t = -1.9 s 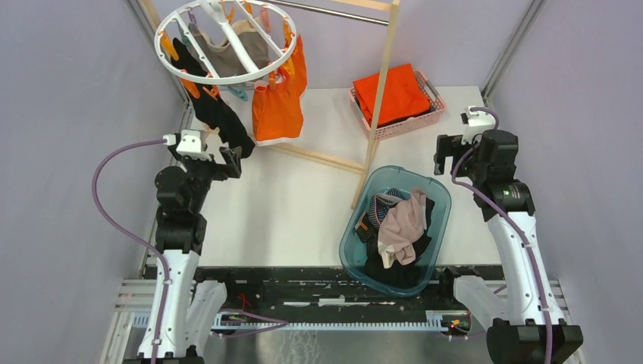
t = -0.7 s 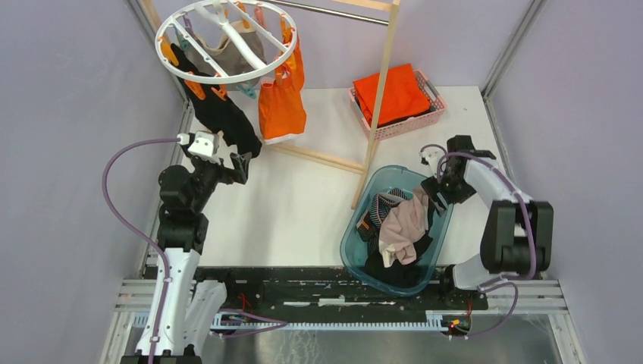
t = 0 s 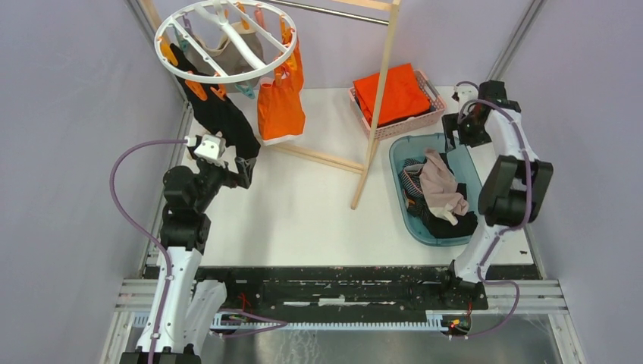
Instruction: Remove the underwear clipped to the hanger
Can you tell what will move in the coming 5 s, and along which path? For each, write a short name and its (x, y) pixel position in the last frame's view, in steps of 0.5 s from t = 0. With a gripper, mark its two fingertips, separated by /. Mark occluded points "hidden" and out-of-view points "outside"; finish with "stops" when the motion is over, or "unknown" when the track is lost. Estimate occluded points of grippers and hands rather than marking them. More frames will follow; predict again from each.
wooden clothes rack: (278, 96) (278, 96) (262, 92) (262, 92) (262, 92) (277, 95) (293, 100) (291, 100) (275, 99) stops
white round clip hanger: (226, 41) (226, 41) (211, 35) (214, 37) (214, 35) (234, 37) (255, 40) (246, 45) (235, 53) stops
black underwear: (218, 107) (218, 107) (201, 101) (206, 101) (204, 103) (225, 102) (247, 101) (227, 108) (219, 122) (216, 114) (226, 119)
grey-beige underwear: (229, 55) (229, 55) (214, 50) (218, 51) (219, 51) (239, 50) (260, 49) (248, 62) (240, 65) stops
orange underwear: (281, 92) (282, 92) (267, 89) (269, 85) (272, 90) (292, 87) (312, 83) (295, 99) (289, 107) (286, 110) (291, 106)
robot's left gripper: (225, 148)/(254, 158) (225, 152)/(254, 161) (225, 152)/(253, 161) (226, 153)/(254, 162) (224, 153)/(252, 161) (216, 152)/(246, 163) (223, 156)/(251, 173) (220, 153)/(250, 167) (225, 133)/(244, 138) (237, 125)/(259, 134) (245, 129)/(250, 131)
robot's right gripper: (445, 150)/(469, 145) (370, 135)/(392, 119) (357, 116)/(373, 108) (355, 114)/(373, 105) (354, 100)/(363, 95) (378, 105)/(387, 100) (397, 102)/(404, 98) (391, 104)/(398, 98) (386, 129)/(408, 111) (394, 136)/(419, 120) (372, 139)/(394, 120)

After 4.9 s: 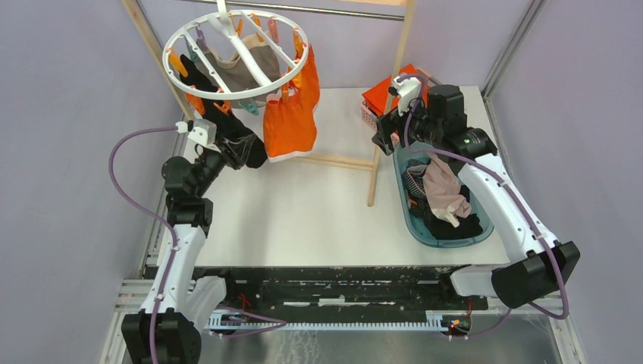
black underwear: (223, 118) (236, 126) (256, 134) (260, 135) (267, 136) (273, 136) (274, 135) (271, 134) stops
grey-beige underwear: (241, 67) (227, 76) (207, 90) (204, 92) (208, 90) (205, 91) stops
orange underwear: (291, 108) (290, 100) (303, 84) (291, 83) (289, 80) (285, 82) stops
robot's left gripper: (243, 129)/(253, 133) (257, 135)/(257, 135) (285, 132)/(285, 132) (292, 133)/(292, 133) (276, 117)/(289, 126) (259, 117)/(280, 133) (251, 115)/(270, 142) (283, 130)/(298, 156) (289, 128)/(298, 138) (291, 127)/(301, 137) (301, 136)/(302, 137)
robot's right gripper: (374, 138)/(396, 121) (343, 156)/(358, 131) (292, 178)/(301, 154) (288, 166)/(289, 164) (300, 164)/(300, 164) (300, 169)/(300, 169) (307, 165)/(307, 165) (301, 168)/(301, 168) (297, 168)/(297, 168) stops

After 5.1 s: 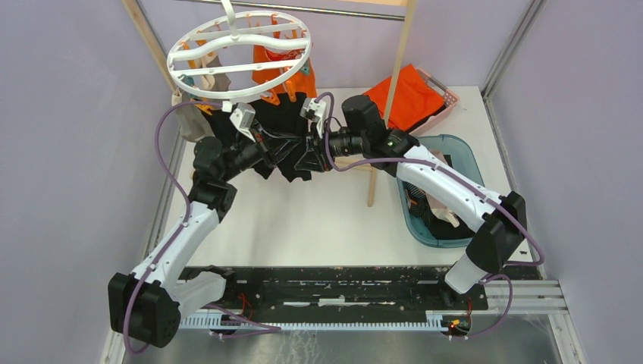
black underwear: (268, 135) (267, 134) (268, 137) (269, 137) (269, 138) (269, 148) stops
grey-beige underwear: (203, 92) (203, 92) (203, 92) (203, 92) (203, 92) (208, 95) (210, 101) (208, 108) (206, 112) stops
robot's left gripper: (301, 137)/(301, 137) (300, 140)/(300, 140) (302, 146)/(302, 146) (303, 147)/(303, 147) (303, 147)/(303, 147) (304, 153)/(304, 153) (303, 151)/(303, 151) (301, 138)/(301, 138) (301, 136)/(301, 136) (268, 119)/(287, 135) (205, 111)/(236, 117)
robot's right gripper: (295, 167)/(296, 164) (309, 151)/(322, 128) (289, 111)/(299, 86) (276, 105)/(285, 88) (279, 91)/(283, 82) (281, 82)/(282, 81) (295, 119)/(307, 106) (309, 161)/(318, 143) (294, 166)/(294, 164) (298, 160)/(298, 160) (299, 162)/(299, 162)

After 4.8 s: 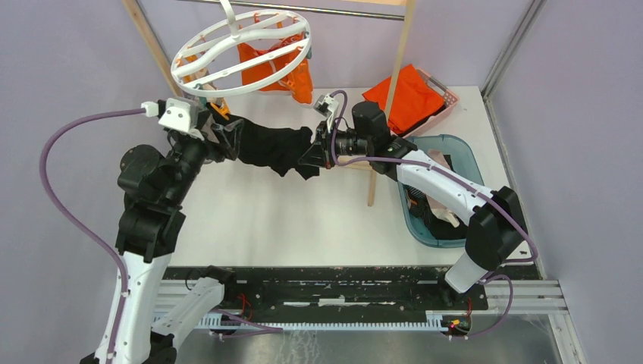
black underwear: (271, 145) (265, 155) (261, 156) (259, 153) (272, 161) (289, 172) (372, 166) (439, 164) (440, 171) stops
orange underwear: (277, 69) (276, 71) (279, 70) (279, 67) (279, 68) (278, 70) (273, 76) (281, 73) (278, 84) (291, 81) (290, 87)
robot's left gripper: (212, 110)/(243, 118) (211, 109)/(240, 111) (207, 101)/(228, 100) (212, 95)/(226, 94) (219, 94)/(225, 93) (215, 100)/(241, 102) (228, 130)/(260, 142) (239, 141)/(267, 158) (239, 148)/(266, 168) (203, 140)/(237, 150) (204, 92)/(230, 98)
robot's right gripper: (299, 160)/(299, 160) (287, 170)/(287, 170) (277, 177)/(277, 177) (278, 178)/(278, 178) (279, 178)/(279, 178) (291, 181)/(291, 181) (375, 149)/(375, 149) (462, 134)/(462, 134) (433, 169)/(458, 153) (377, 158)/(396, 133) (359, 168)/(374, 142)

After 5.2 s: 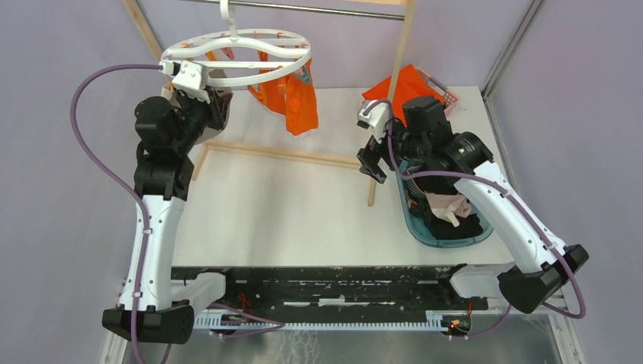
white round clip hanger: (236, 57) (238, 56) (238, 57) (238, 57) (242, 54) (258, 47) (272, 40) (268, 43) (275, 47) (297, 55) (292, 57)
grey-beige underwear: (204, 106) (208, 104) (203, 103) (203, 103) (207, 106) (226, 116) (244, 125) (241, 128) (257, 123) (267, 134) (267, 141)
orange underwear: (286, 92) (295, 86) (288, 84) (287, 81) (286, 77) (281, 61) (277, 47) (269, 53) (281, 64) (295, 69) (288, 67)
robot's left gripper: (225, 91)/(231, 93) (256, 103)/(259, 105) (257, 115)/(272, 127) (234, 131)/(256, 143) (233, 140)/(256, 152) (218, 140)/(243, 150) (208, 132)/(236, 143) (220, 103)/(247, 114) (239, 88)/(257, 99) (263, 104)/(267, 107) (264, 107)/(268, 110)
robot's right gripper: (361, 169)/(375, 142) (358, 168)/(373, 141) (325, 148)/(339, 119) (273, 108)/(288, 88) (267, 95)/(277, 83) (289, 73)/(293, 69) (328, 52)/(334, 48) (332, 51)/(340, 46) (331, 57)/(344, 50) (330, 100)/(346, 90) (305, 127)/(316, 115)

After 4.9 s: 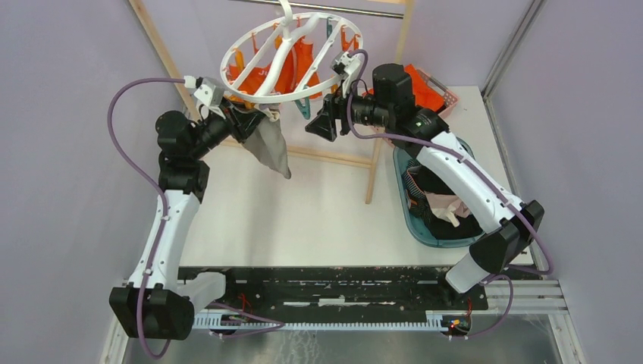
white round clip hanger: (291, 57) (296, 56) (272, 45) (272, 41) (286, 49) (291, 53) stops
grey-beige underwear: (266, 141) (273, 146) (270, 133) (264, 129) (268, 144) (281, 153) (295, 155) stops
orange underwear: (288, 67) (289, 67) (257, 49) (261, 44) (277, 64) (277, 75) (270, 78) (274, 73) (258, 76) stops
robot's left gripper: (264, 106)/(268, 109) (271, 115)/(276, 119) (275, 126)/(286, 135) (272, 121)/(284, 128) (262, 134)/(281, 145) (297, 146)/(297, 146) (307, 151)/(307, 151) (310, 152)/(310, 152) (310, 153)/(310, 153) (310, 154)/(310, 154) (308, 157)/(308, 157)
robot's right gripper: (307, 126)/(319, 113) (299, 127)/(307, 117) (293, 144)/(300, 135) (279, 149)/(285, 140) (299, 158)/(304, 145) (303, 159)/(310, 146) (306, 130)/(316, 118) (299, 105)/(309, 95) (301, 106)/(307, 101) (301, 102)/(306, 99) (302, 115)/(317, 104)

